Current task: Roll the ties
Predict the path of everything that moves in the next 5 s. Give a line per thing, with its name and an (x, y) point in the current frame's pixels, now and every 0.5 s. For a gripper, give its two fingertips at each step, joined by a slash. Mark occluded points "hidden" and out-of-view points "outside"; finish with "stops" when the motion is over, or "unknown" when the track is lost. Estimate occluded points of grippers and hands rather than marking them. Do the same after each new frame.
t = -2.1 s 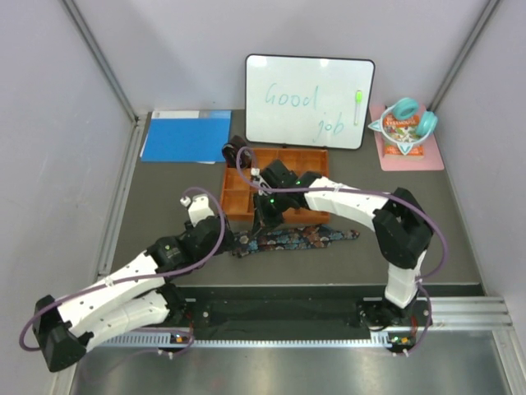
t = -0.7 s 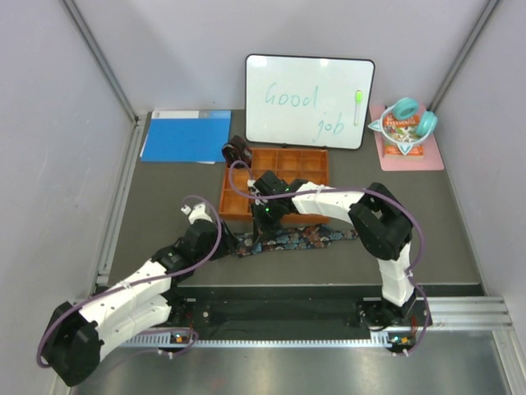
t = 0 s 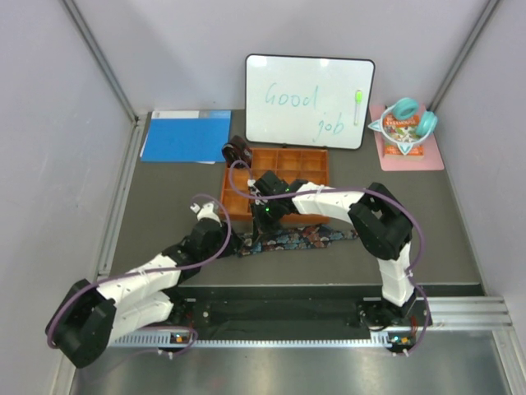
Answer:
dark floral tie: (290, 239) (292, 239) (294, 239) (296, 239) (300, 239) stops
robot's left gripper: (234, 245)/(243, 242) (239, 237)/(246, 235) (246, 234)/(251, 233) (258, 232)/(259, 232) (274, 231)/(274, 231) (281, 233)/(281, 233) (284, 233)/(295, 233) (276, 225)/(293, 224) (247, 231)/(265, 229) (239, 239)/(256, 236) (248, 238)/(264, 235)
robot's right gripper: (254, 242)/(254, 242) (253, 243)/(253, 243) (254, 243)/(254, 243) (260, 241)/(260, 241) (275, 241)/(275, 241) (294, 230)/(294, 230) (308, 233)/(308, 233) (304, 230)/(304, 230) (283, 228)/(283, 228) (274, 232)/(274, 232) (279, 234)/(279, 234)

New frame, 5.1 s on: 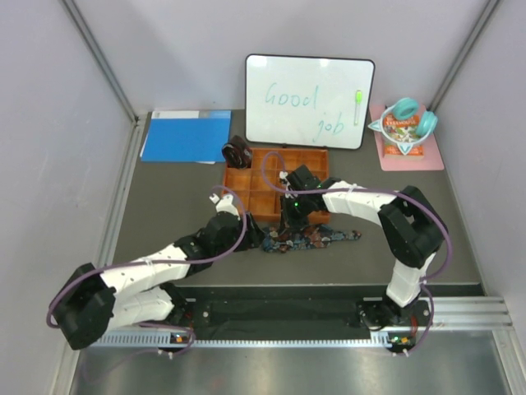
dark floral tie: (303, 239) (304, 239) (304, 239) (299, 239) (276, 244) (266, 243) stops
robot's left gripper: (250, 238)/(266, 235) (259, 243)/(273, 241) (266, 243)/(273, 242) (262, 239)/(266, 239) (236, 243)/(241, 242) (234, 240)/(239, 240) (245, 240)/(250, 240) (253, 243)/(258, 243) (252, 240)/(270, 241) (237, 232)/(258, 232) (219, 239)/(239, 235)
robot's right gripper: (279, 234)/(279, 234) (281, 235)/(281, 235) (281, 236)/(281, 236) (278, 236)/(278, 236) (252, 249)/(252, 249) (245, 247)/(245, 247) (250, 248)/(250, 248) (271, 241)/(271, 241) (281, 233)/(281, 233) (260, 234)/(260, 234) (252, 241)/(252, 241)

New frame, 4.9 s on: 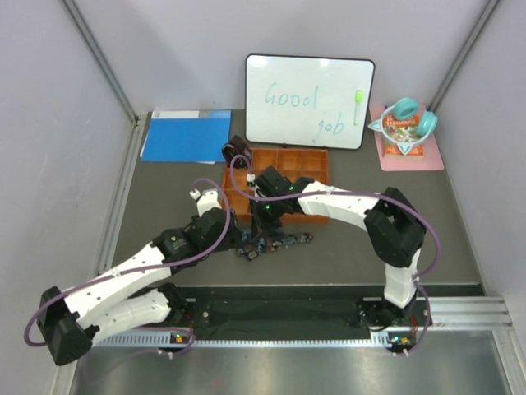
dark floral tie: (268, 243) (268, 243) (269, 243) (272, 242) (273, 241) (270, 242) (267, 245) (270, 246) (274, 248) (277, 250) (278, 250)
robot's left gripper: (220, 238)/(240, 235) (221, 244)/(239, 239) (234, 241)/(251, 237) (248, 237)/(253, 236) (249, 234)/(253, 234) (246, 237)/(250, 236) (246, 234)/(251, 233) (255, 232)/(259, 232) (264, 233)/(268, 233) (274, 236)/(278, 237) (278, 240)/(286, 241)
robot's right gripper: (251, 240)/(251, 240) (257, 242)/(257, 242) (260, 242)/(260, 242) (263, 239)/(263, 239) (267, 235)/(267, 235) (267, 235)/(267, 235) (263, 240)/(263, 240) (263, 241)/(263, 241) (267, 244)/(267, 244) (279, 248)/(279, 248) (294, 241)/(294, 241)

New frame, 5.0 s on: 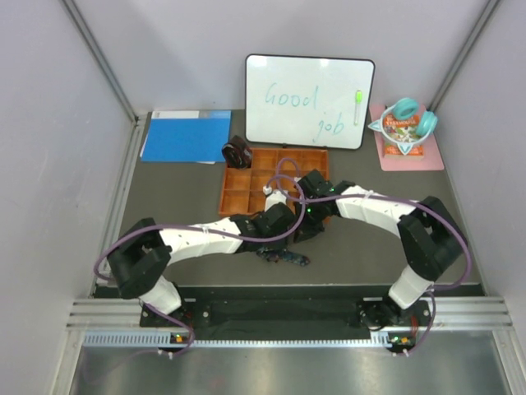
robot's left gripper: (278, 240)/(287, 241) (276, 235)/(295, 238) (249, 225)/(272, 226) (244, 241)/(266, 239) (241, 241)/(260, 239) (248, 257)/(269, 251) (257, 273)/(277, 261) (253, 270)/(272, 255) (255, 272)/(274, 256) (254, 269)/(272, 253) (255, 267)/(273, 252)
robot's right gripper: (295, 241)/(295, 241) (299, 237)/(299, 237) (290, 237)/(290, 237) (279, 238)/(279, 238) (280, 241)/(280, 241) (280, 245)/(280, 245) (276, 229)/(276, 229) (276, 222)/(276, 222) (276, 222)/(276, 222) (277, 228)/(277, 228) (278, 235)/(278, 235)

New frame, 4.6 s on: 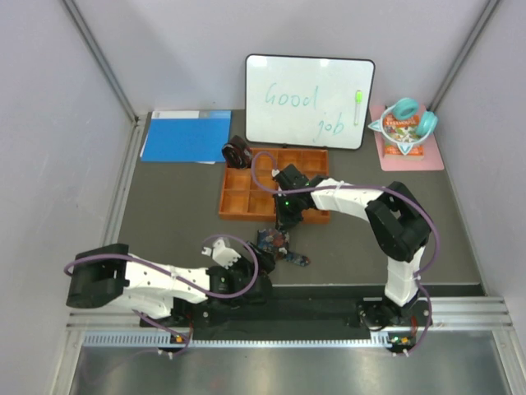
dark floral tie: (277, 249) (278, 250) (278, 251) (277, 255) (276, 259) (275, 262) (275, 264) (268, 265) (258, 249) (251, 218) (247, 182)
robot's left gripper: (253, 269)/(272, 254) (257, 266)/(274, 251) (256, 268)/(273, 253) (255, 267)/(272, 253) (255, 266)/(272, 252) (257, 262)/(271, 251) (267, 262)/(273, 257) (262, 265)/(268, 259) (247, 250)/(254, 244) (244, 216)/(254, 211) (237, 175)/(248, 170)
robot's right gripper: (277, 230)/(277, 230) (278, 236)/(278, 236) (278, 238)/(278, 238) (278, 245)/(278, 245) (276, 251)/(276, 251) (274, 253)/(274, 253) (272, 256)/(272, 256) (275, 257)/(275, 257) (311, 241)/(311, 241) (329, 252)/(329, 252) (325, 251)/(325, 251)

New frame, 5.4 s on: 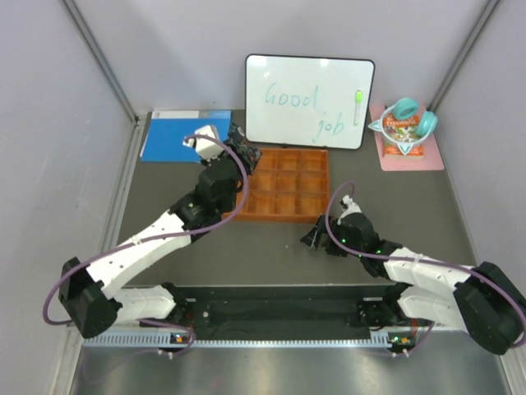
dark floral tie: (243, 150) (247, 129) (260, 135) (261, 144) (262, 150) stops
robot's left gripper: (233, 151)/(244, 146) (238, 131)/(248, 127) (255, 135)/(265, 131) (256, 144)/(266, 140) (253, 152)/(262, 149) (256, 154)/(265, 151) (254, 160)/(271, 153) (249, 157)/(272, 149) (242, 141)/(268, 132) (215, 154)/(244, 146) (177, 190)/(208, 183)

